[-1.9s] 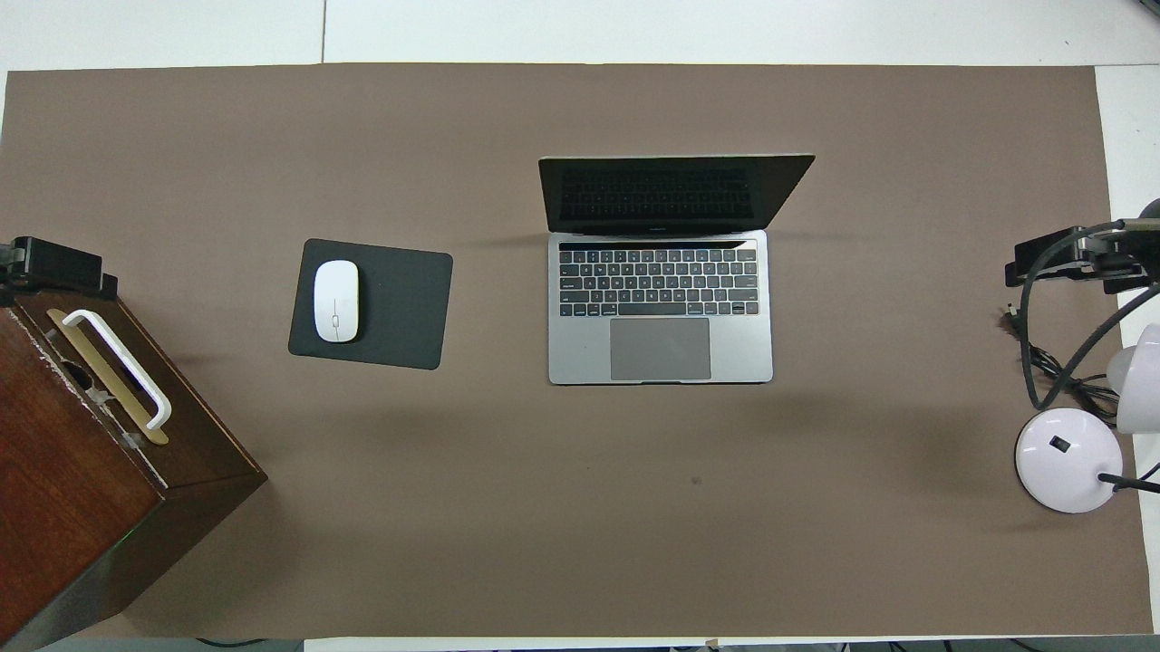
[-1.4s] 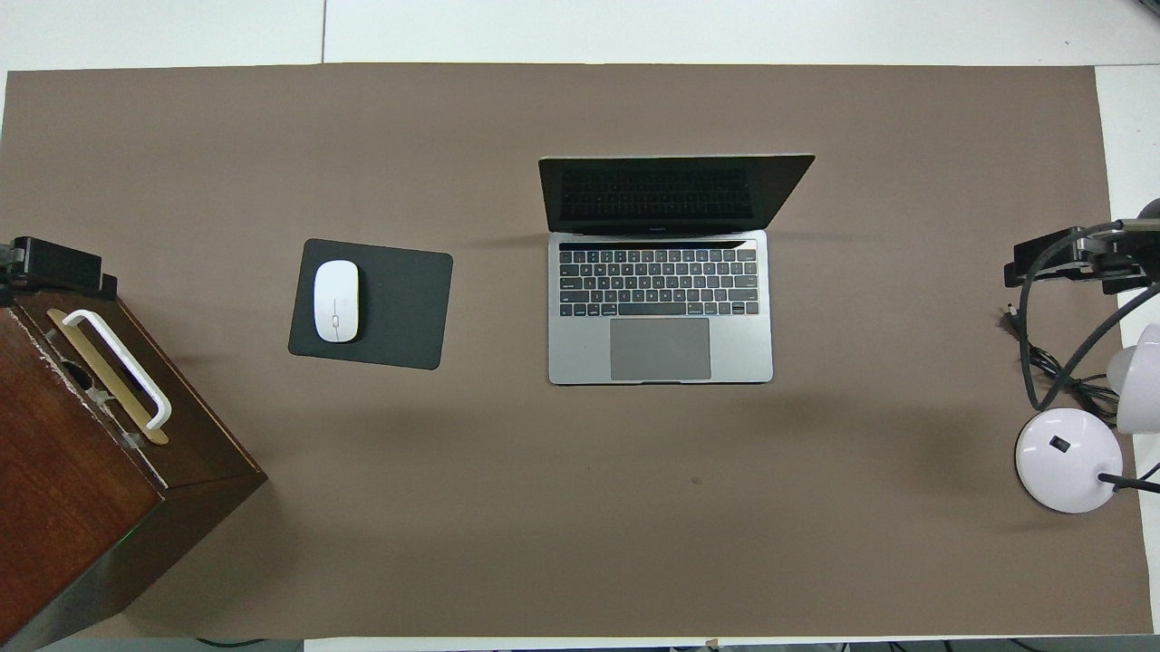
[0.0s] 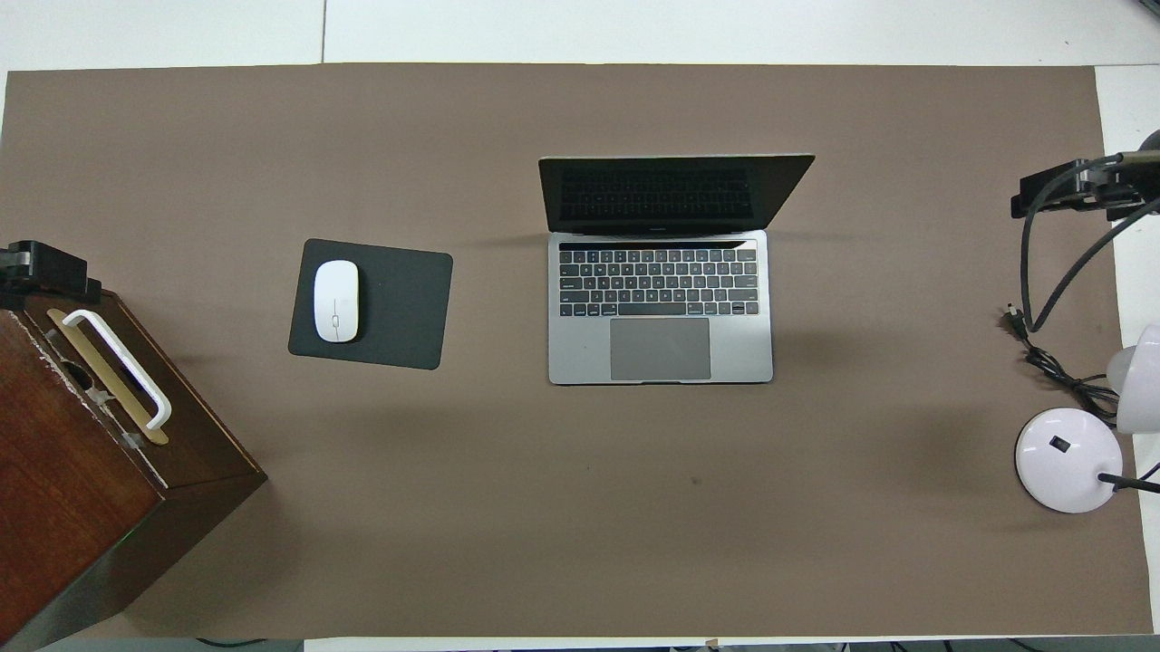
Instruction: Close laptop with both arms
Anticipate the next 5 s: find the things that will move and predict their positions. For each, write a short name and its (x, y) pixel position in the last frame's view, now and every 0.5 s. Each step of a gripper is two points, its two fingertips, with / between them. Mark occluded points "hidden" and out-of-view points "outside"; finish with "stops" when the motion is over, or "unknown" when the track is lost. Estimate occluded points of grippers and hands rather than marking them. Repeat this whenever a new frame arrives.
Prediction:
robot's left gripper: (89, 291)/(11, 298) (56, 289)/(55, 289) (105, 283)/(104, 283) (225, 287)/(224, 287) (318, 321)/(317, 321) (426, 348)/(425, 348) (496, 356)/(495, 356) (539, 363)/(538, 363) (548, 356)/(547, 356) (562, 350)/(562, 350) (567, 352)/(566, 351)
robot's right gripper: (1106, 211)/(1016, 208) (1049, 141)/(1001, 142) (994, 90)/(993, 90) (902, 61)/(901, 61) (823, 62)/(822, 62) (761, 73)/(760, 73) (695, 123)/(694, 123) (678, 179)/(677, 179) (682, 190)/(681, 190) stops

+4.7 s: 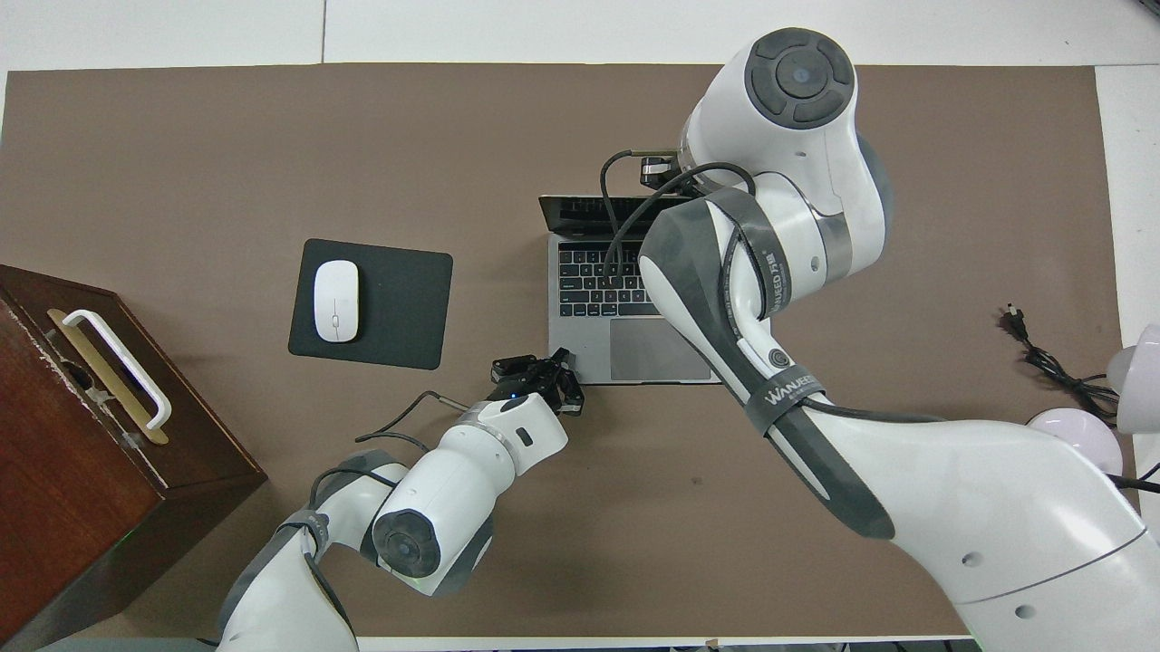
robot's right gripper: (682, 191)/(681, 191) (682, 192)/(681, 191) (681, 224)/(680, 224) (683, 273)/(683, 273) (686, 296)/(685, 296) (685, 302)/(684, 302) (685, 305)/(685, 305) (685, 305)/(684, 305) (686, 284)/(685, 283) (897, 240)/(896, 240) (1130, 213)/(1129, 213)

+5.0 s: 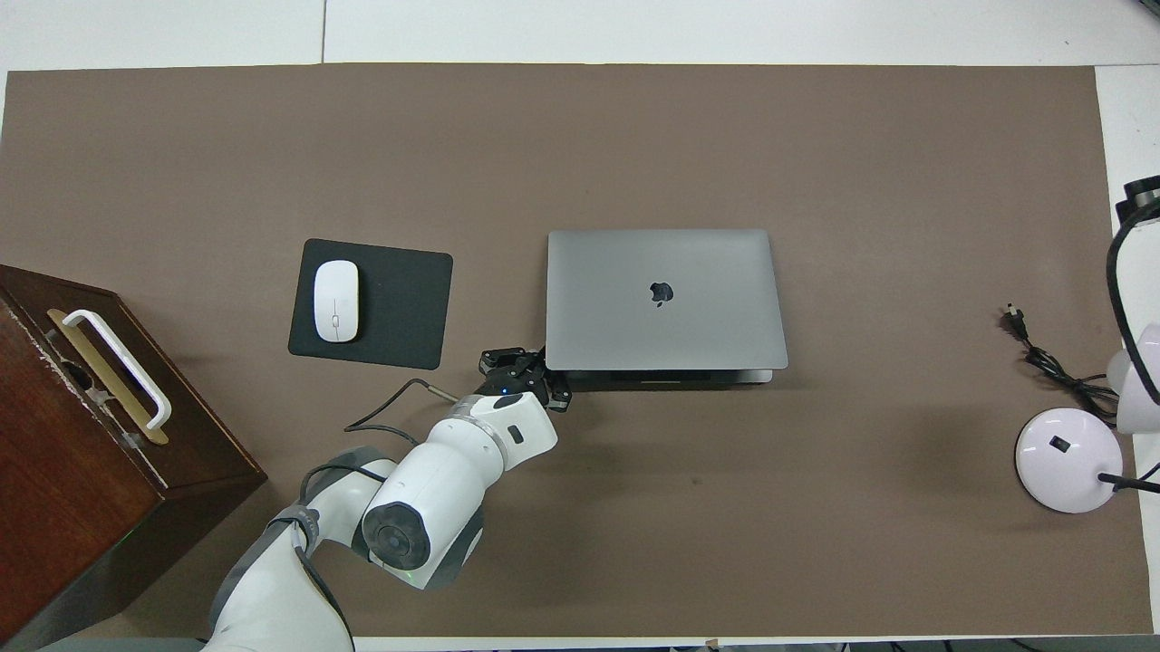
robot's left gripper: (551, 345)/(551, 345) (527, 353)/(527, 353) (493, 379)/(492, 379) (447, 368)/(446, 368) (304, 327)/(304, 327) (209, 308)/(171, 307) (170, 293)/(77, 295) (108, 276)/(6, 281) (123, 293)/(24, 298) stops
robot's right gripper: (1130, 212)/(1129, 213) (1044, 241)/(1041, 242) (1072, 274)/(1000, 276) (1084, 280)/(991, 275) (1071, 286)/(981, 275) (1069, 295)/(980, 283) stops

